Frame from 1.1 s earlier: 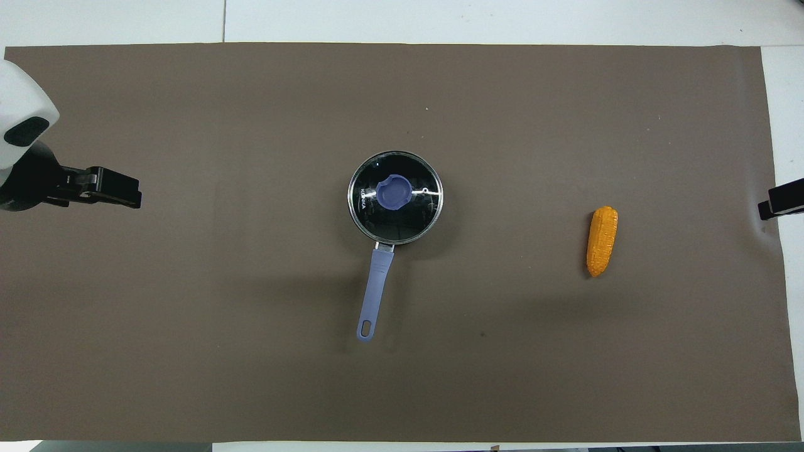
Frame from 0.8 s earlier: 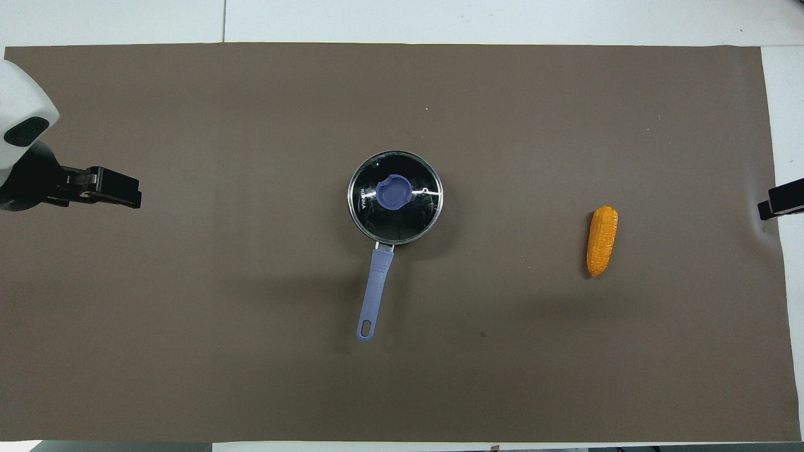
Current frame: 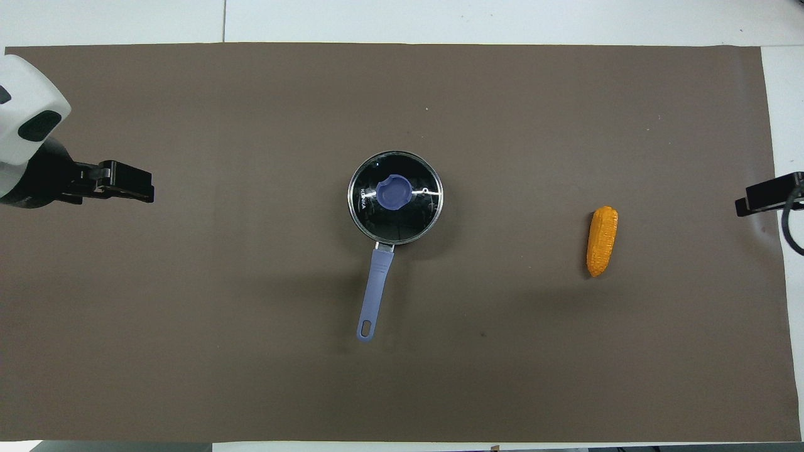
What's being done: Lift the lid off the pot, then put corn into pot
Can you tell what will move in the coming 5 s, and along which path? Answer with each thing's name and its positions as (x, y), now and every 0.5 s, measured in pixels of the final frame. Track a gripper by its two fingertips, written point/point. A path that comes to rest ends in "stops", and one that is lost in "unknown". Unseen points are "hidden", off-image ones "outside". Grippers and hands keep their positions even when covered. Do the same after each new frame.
yellow corn cob: (602, 241) (602, 241) (602, 241) (602, 241) (602, 241) (602, 241) (604, 241) (608, 232) (604, 227) (601, 222) (603, 216)
robot's left gripper: (146, 192)/(78, 195) (221, 186)/(158, 192) (335, 162)/(279, 168) (402, 169)/(350, 175) (410, 176)/(359, 182) (412, 181)/(363, 185) (412, 182)/(363, 187) (417, 187)/(368, 191) (417, 188)/(368, 192) (416, 188)/(370, 192) (411, 190)/(376, 193)
robot's right gripper: outside/(742, 208) (677, 212)/(622, 213) (637, 230)/(592, 225) (620, 249)/(577, 242) (624, 249)/(585, 242) (614, 245)/(589, 241) (612, 243)/(594, 241) (617, 234)/(599, 234) (619, 227)/(600, 228) (610, 223)/(591, 225) (611, 216)/(592, 218)

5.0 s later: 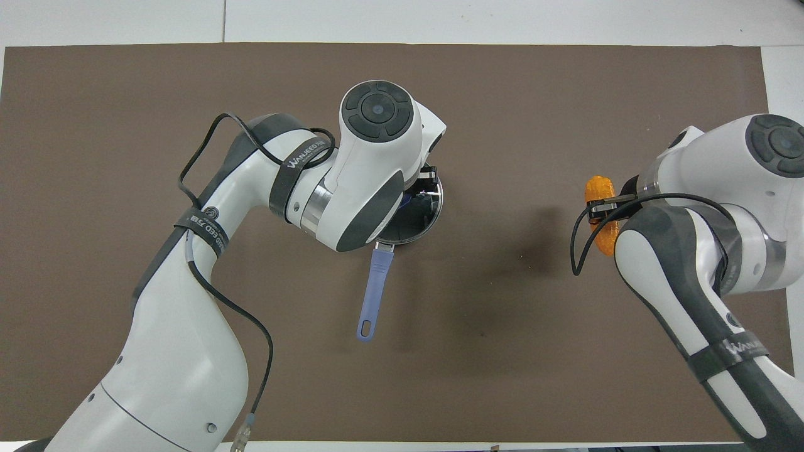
glass lid with blue knob: (396, 197) (396, 197) (382, 189) (267, 161) (175, 158) (151, 188) (149, 203) stops
yellow corn cob: (603, 216) (603, 210) (571, 198) (481, 199) (391, 199) stops
robot's left gripper: (411, 190)/(376, 193) (411, 189)/(377, 192) (394, 178)/(357, 183) (275, 148)/(237, 152) (177, 152)/(142, 151) (145, 183)/(113, 182) (155, 199)/(124, 198) (160, 199)/(116, 197) (141, 184)/(95, 182) (119, 161)/(64, 161) (88, 198)/(21, 196)
robot's right gripper: (611, 217)/(592, 219) (612, 211)/(592, 214) (581, 200)/(561, 202) (489, 197)/(469, 197) (393, 195)/(374, 194) (401, 199)/(381, 197) (467, 180)/(416, 172) (626, 171)/(561, 171) (745, 175)/(674, 179) (766, 188)/(696, 193) (784, 196)/(713, 201)

